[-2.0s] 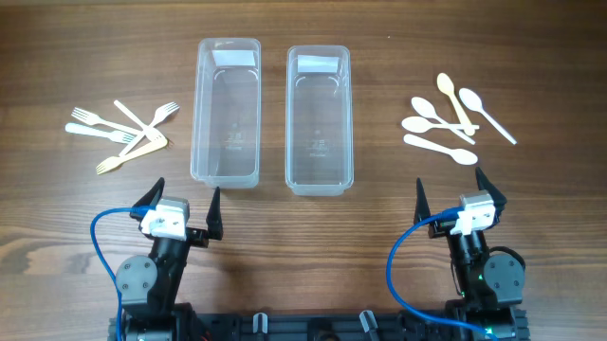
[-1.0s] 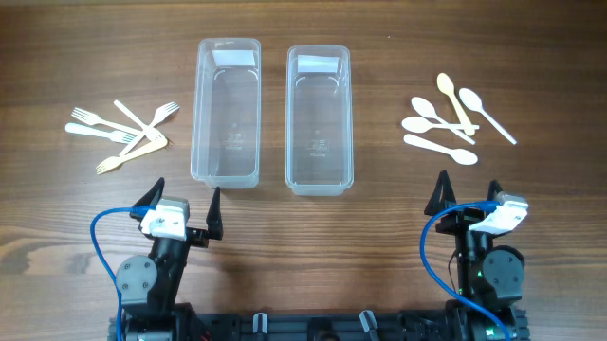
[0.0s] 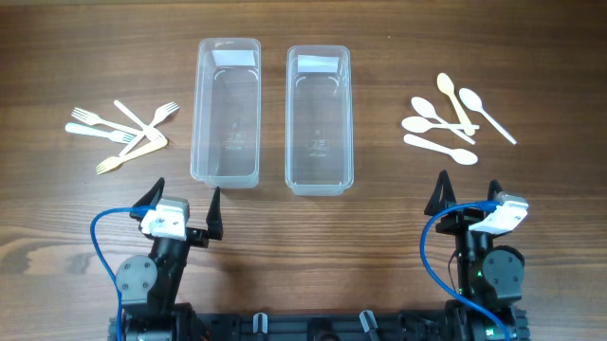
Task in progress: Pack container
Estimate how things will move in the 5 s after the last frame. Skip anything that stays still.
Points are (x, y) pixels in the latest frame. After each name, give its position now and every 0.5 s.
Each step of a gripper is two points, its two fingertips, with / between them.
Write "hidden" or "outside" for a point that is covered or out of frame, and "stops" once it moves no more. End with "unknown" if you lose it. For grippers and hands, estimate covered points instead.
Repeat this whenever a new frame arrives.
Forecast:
white plastic spoon: (442, 150) (442, 150) (442, 150) (442, 150) (442, 150) (442, 150) (442, 150) (439, 153) (423, 150) (363, 122) (315, 98)
robot's right gripper: (444, 173)/(489, 182) (444, 173)/(489, 182) (453, 159)/(503, 164) (445, 129)/(505, 116) (425, 147)/(451, 131) (432, 155)/(456, 139) (426, 154)/(443, 136) (437, 164)/(454, 150) (438, 155)/(440, 154) (387, 97)/(390, 97) (298, 108)/(306, 106)

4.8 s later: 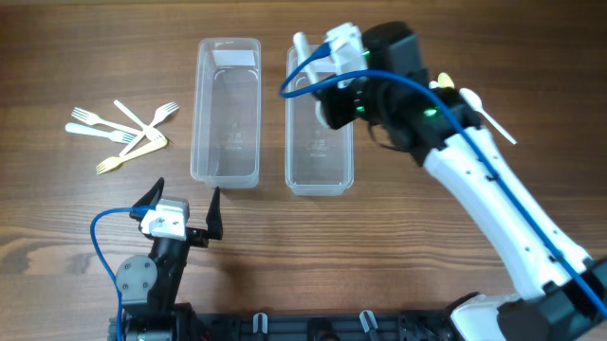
white plastic spoon: (313, 81) (317, 123) (319, 137) stops
white plastic spoon: (450, 113) (450, 113) (450, 113) (450, 113) (450, 113) (450, 113) (432, 108) (389, 97) (346, 86) (332, 102) (324, 125)
white plastic spoon: hidden (440, 120) (440, 120) (440, 120) (440, 120) (440, 120) (434, 121) (417, 123) (401, 126) stops
robot's right gripper: (311, 90)/(313, 89) (297, 102)/(341, 87) (443, 100)/(491, 85) (443, 121)/(479, 112) (433, 118)/(463, 109) (438, 111)/(452, 106) (436, 112)/(447, 108) (442, 108)/(443, 108) (348, 53)/(349, 53) (288, 97)/(326, 88) (449, 71)/(503, 85)

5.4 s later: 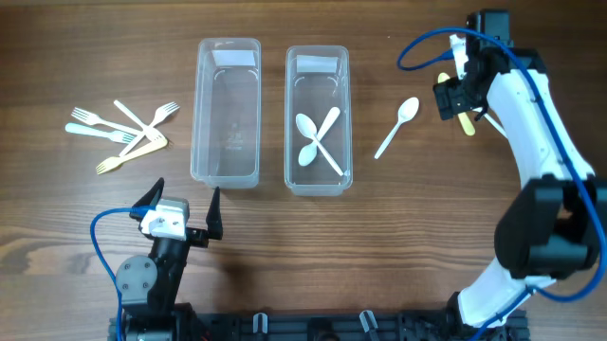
white plastic spoon: (397, 126) (397, 126) (397, 126) (397, 126) (397, 126) (397, 126) (397, 126) (397, 126) (397, 126) (402, 128) (378, 116)
yellow plastic spoon: (455, 102) (455, 102) (455, 102) (456, 104) (451, 106) (370, 94) (327, 101) (333, 127) (336, 137) stops
robot's right gripper: (449, 105)/(497, 90) (468, 111)/(513, 109) (443, 122)/(478, 116) (440, 115)/(465, 108) (450, 109)/(453, 108) (392, 68)/(396, 66) (305, 99)/(328, 93) (366, 101)/(387, 112) (387, 118)/(406, 136) (396, 134)/(396, 134) (393, 66)/(394, 66)

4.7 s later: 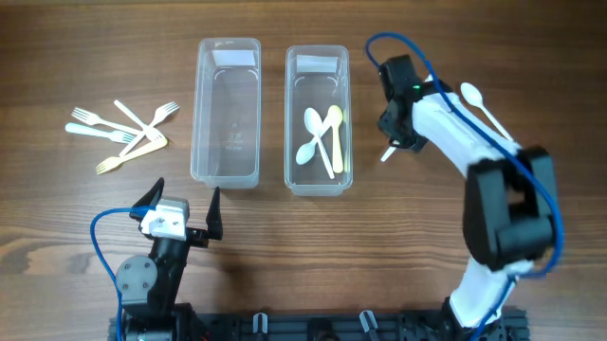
white plastic spoon: (405, 130) (361, 107) (330, 107) (326, 124) stops
white plastic spoon: (486, 111) (486, 111) (486, 111) (486, 111) (504, 85) (532, 47) (532, 47) (531, 47) (531, 46) (533, 45) (535, 43)
robot's right gripper: (404, 135)/(404, 135) (333, 91)/(334, 91) (343, 82)/(379, 78) (534, 95)/(596, 99) (500, 126)/(543, 139) (482, 123)/(518, 142) (479, 102)/(512, 123) (500, 40)/(528, 65) outside/(580, 17) (553, 4)/(577, 32) (532, 32)/(554, 59)

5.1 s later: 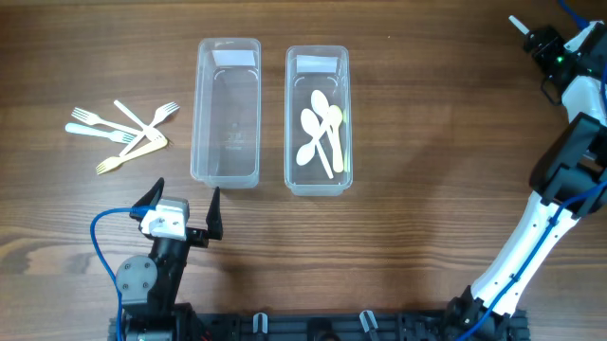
white plastic spoon: (536, 43) hidden (533, 47) (522, 40) (521, 40) (521, 40) (515, 40) (406, 63) (437, 111) (538, 192) (580, 218)
robot's right gripper: (527, 34)/(549, 60) (491, 20)/(516, 40) (536, 8)/(560, 35) (525, 25)/(545, 51) (494, 15)/(514, 34) (509, 4)/(532, 28) (498, 18)/(519, 41) (381, 52)/(409, 63) (382, 105)/(416, 116) (392, 97)/(427, 106) (581, 111)/outside

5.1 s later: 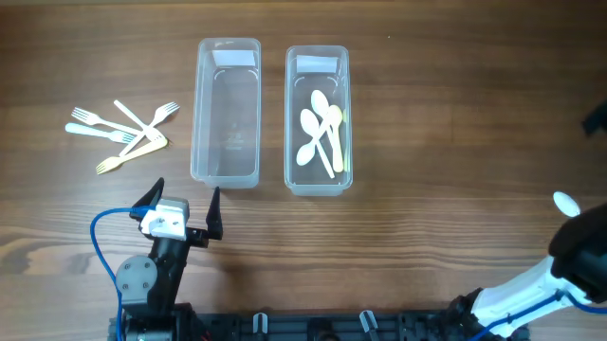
white plastic spoon: (580, 218) (580, 218) (580, 218) (572, 212) (463, 61) (366, 95) (325, 127) (315, 154) stops
robot's left gripper: (163, 179)/(215, 189) (163, 179)/(215, 189) (163, 179)/(215, 189) (163, 179)/(215, 189) (163, 179)/(215, 189) (163, 179)/(215, 189) (163, 179)/(215, 189) (163, 179)/(215, 189) (163, 179)/(215, 189) (163, 179)/(215, 189) (180, 174)/(231, 193)
robot's right gripper: (591, 132)/outside (576, 190)/(580, 234) (590, 216)/(571, 252) (581, 216)/(581, 217) (459, 53)/(459, 54) (346, 90)/(347, 90) (297, 106)/(338, 101) (452, 43)/(508, 61) (427, 54)/(479, 69) (414, 68)/(463, 81) (414, 68)/(463, 81)

